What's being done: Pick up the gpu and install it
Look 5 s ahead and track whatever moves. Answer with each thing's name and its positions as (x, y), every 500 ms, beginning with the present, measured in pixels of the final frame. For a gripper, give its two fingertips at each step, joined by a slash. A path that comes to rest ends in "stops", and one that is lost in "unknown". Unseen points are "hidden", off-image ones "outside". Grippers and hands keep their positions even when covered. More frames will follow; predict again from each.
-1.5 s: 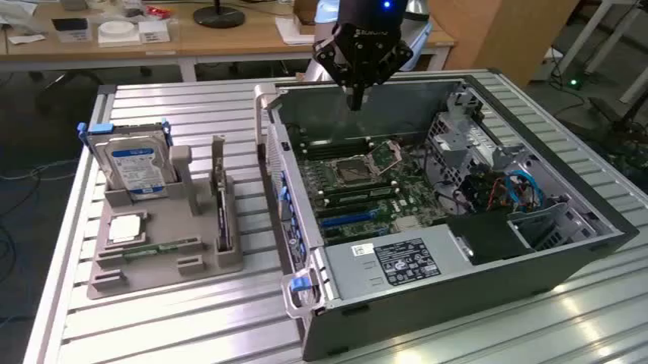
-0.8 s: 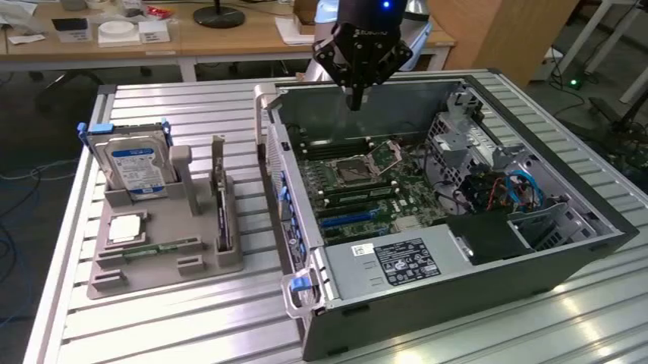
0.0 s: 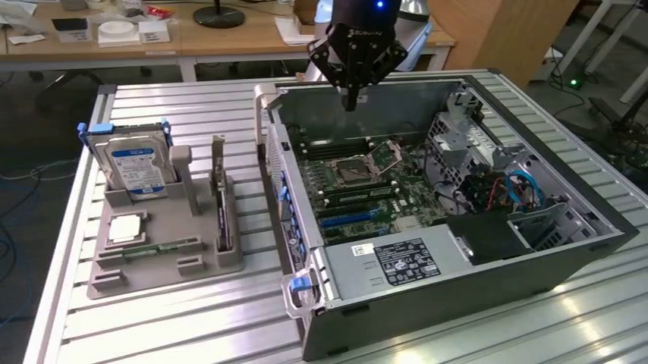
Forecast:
gripper: (348, 108)/(347, 108) (344, 108)/(343, 108) (339, 109)/(339, 109) (336, 109)/(335, 109) (332, 109)/(331, 109) (328, 110)/(328, 110) (325, 110)/(324, 110) (322, 110)/(321, 110) (318, 111)/(318, 111) (315, 111)/(314, 111) (311, 111)/(311, 111)

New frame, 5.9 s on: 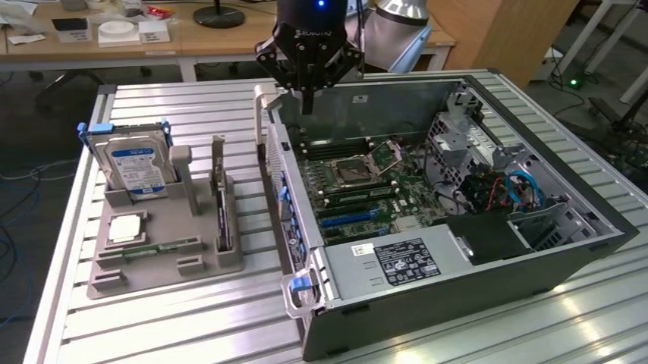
gripper: (305, 112)/(305, 112) (302, 112)/(301, 112) (298, 112)/(297, 112) (294, 113)/(293, 113) (290, 113)/(290, 113) (286, 113)/(286, 113) (283, 113)/(282, 114) (279, 114)/(279, 114) (276, 114)/(275, 114) (272, 114)/(272, 114) (268, 115)/(268, 115)

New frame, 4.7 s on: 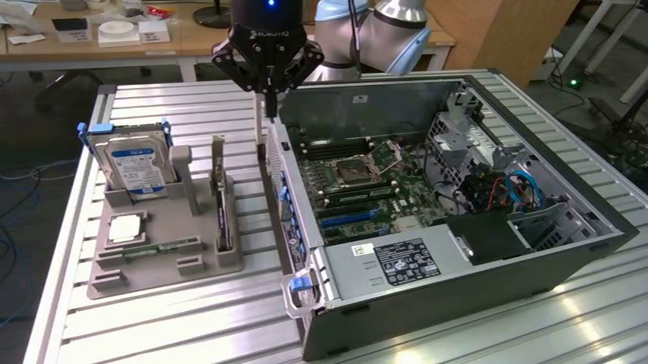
gripper: (270, 115)/(270, 115) (267, 115)/(266, 115) (263, 115)/(263, 115) (259, 115)/(259, 116) (255, 116)/(255, 116) (251, 116)/(250, 116) (246, 117)/(246, 117) (243, 117)/(242, 117) (239, 117)/(239, 117) (235, 118)/(235, 118) (231, 118)/(231, 118)

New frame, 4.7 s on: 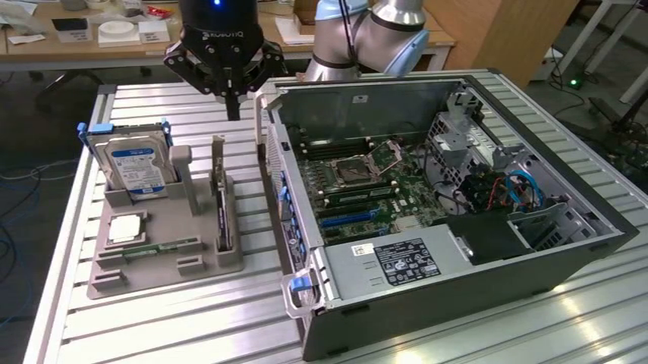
gripper: (234, 118)/(233, 118) (229, 118)/(229, 118) (224, 118)/(224, 118) (220, 119)/(219, 119) (215, 119)/(214, 119) (209, 120)/(209, 120) (204, 120)/(204, 120) (199, 121)/(199, 121) stops

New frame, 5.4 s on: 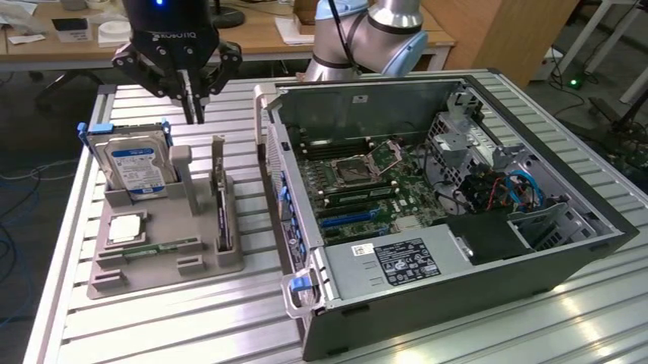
gripper: (197, 121)/(195, 121) (206, 120)/(185, 121) (214, 119)/(177, 121) (218, 117)/(172, 121) (217, 118)/(172, 123) (218, 121)/(172, 125) (218, 124)/(172, 129) (221, 128)/(175, 132) (222, 130)/(177, 134) stops

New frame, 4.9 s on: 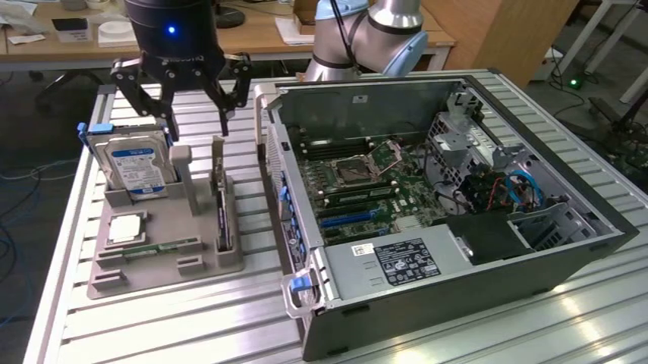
gripper: (223, 133)/(178, 138) (223, 135)/(179, 139) (224, 136)/(180, 140) (226, 137)/(182, 141) (227, 138)/(183, 143) (227, 141)/(183, 145) (227, 143)/(184, 148) (227, 145)/(184, 150) (228, 147)/(185, 153) stops

